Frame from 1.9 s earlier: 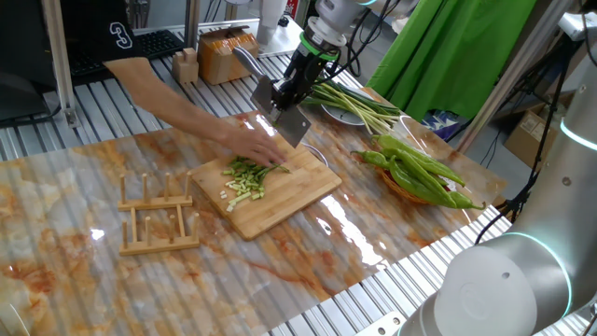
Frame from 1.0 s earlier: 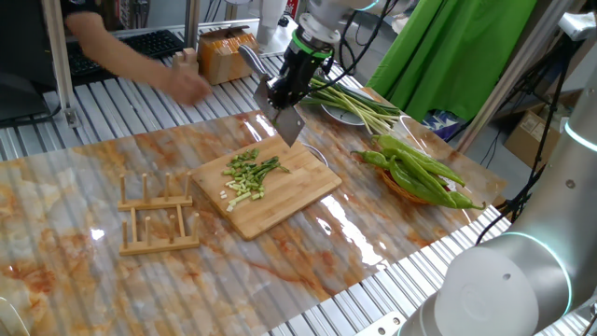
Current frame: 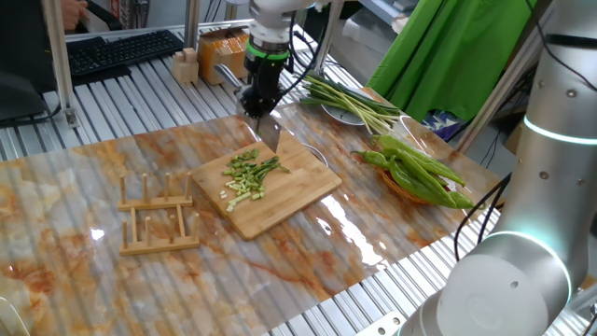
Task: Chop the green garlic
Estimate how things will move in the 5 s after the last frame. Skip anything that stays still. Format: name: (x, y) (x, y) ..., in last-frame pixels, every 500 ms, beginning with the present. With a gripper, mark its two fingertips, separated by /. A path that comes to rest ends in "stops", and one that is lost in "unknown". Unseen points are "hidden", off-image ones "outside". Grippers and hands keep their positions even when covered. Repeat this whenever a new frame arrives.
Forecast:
steel cleaver: (253, 113) (253, 118) (254, 122) (257, 133) (259, 140) (260, 145) (261, 151) stops
gripper: (255, 126)/(255, 126) (255, 132)/(256, 132) (255, 139)/(255, 139) (257, 147)/(258, 146) (261, 153)/(261, 153) (265, 160)/(266, 160) (262, 167)/(263, 167) (262, 166)/(263, 166) (264, 162)/(265, 161) (263, 168)/(263, 167) (262, 167)/(262, 167)

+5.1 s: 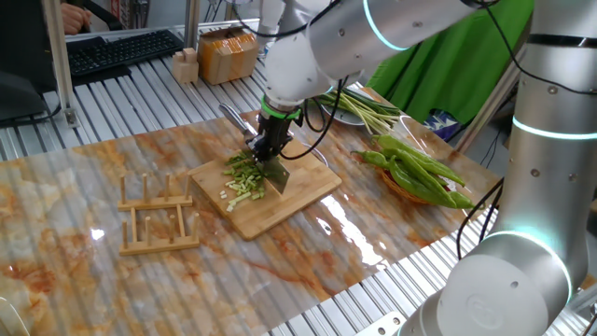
gripper: (261, 167)/(262, 167) (265, 159)/(265, 159) (268, 157)/(268, 157) (267, 162)/(267, 162) (265, 167)/(266, 167) (264, 166)/(265, 166) (264, 166)/(265, 166) (267, 160)/(267, 160) (270, 156)/(270, 155) (267, 165)/(267, 164) (266, 165)/(266, 165)

